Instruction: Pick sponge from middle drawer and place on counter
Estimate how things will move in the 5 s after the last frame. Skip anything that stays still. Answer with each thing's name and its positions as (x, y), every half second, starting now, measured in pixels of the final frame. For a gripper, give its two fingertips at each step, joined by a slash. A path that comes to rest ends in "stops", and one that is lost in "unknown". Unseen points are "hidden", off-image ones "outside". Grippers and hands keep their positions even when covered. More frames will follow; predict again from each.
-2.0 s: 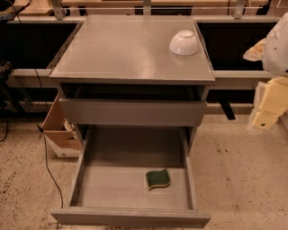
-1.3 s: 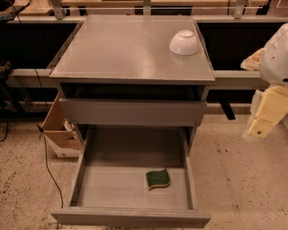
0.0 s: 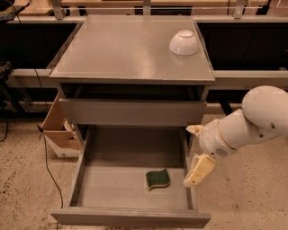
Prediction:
green and yellow sponge: (158, 179) (158, 179) (158, 179) (158, 179) (158, 179) (158, 179) (158, 179) (158, 180) (158, 170) (159, 153) (164, 140)
robot gripper: (186, 185)/(187, 128) (183, 186)/(185, 132) (174, 192)/(183, 143) (161, 191)/(172, 148) (153, 190)/(164, 151) (151, 191)/(162, 155) (151, 192)/(160, 160) (152, 189)/(159, 167) (152, 177)/(159, 159) (154, 161)/(160, 144) (159, 148)/(165, 131)

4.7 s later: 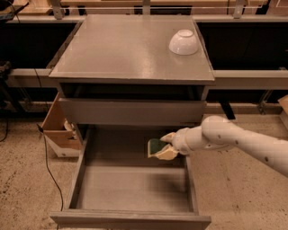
green and yellow sponge: (159, 148) (166, 137) (166, 124) (164, 112) (162, 99) (149, 77) (135, 55) (127, 39) (126, 38) (122, 38) (118, 41)
robot gripper: (154, 155)/(161, 139) (161, 144)/(167, 127) (163, 133)/(168, 114) (161, 120)/(166, 100) (159, 108)/(164, 86) (145, 87)/(149, 63) (132, 65)/(135, 41) (124, 50)/(127, 25) (123, 48)/(127, 25) (119, 48)/(123, 27) (114, 50)/(119, 30)

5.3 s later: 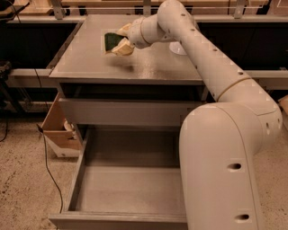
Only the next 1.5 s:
green and yellow sponge: (116, 43) (117, 49) (118, 56) (117, 56)
robot gripper: (112, 51)/(117, 32) (113, 56)/(122, 27) (119, 61)/(134, 18) (123, 59)/(142, 13)

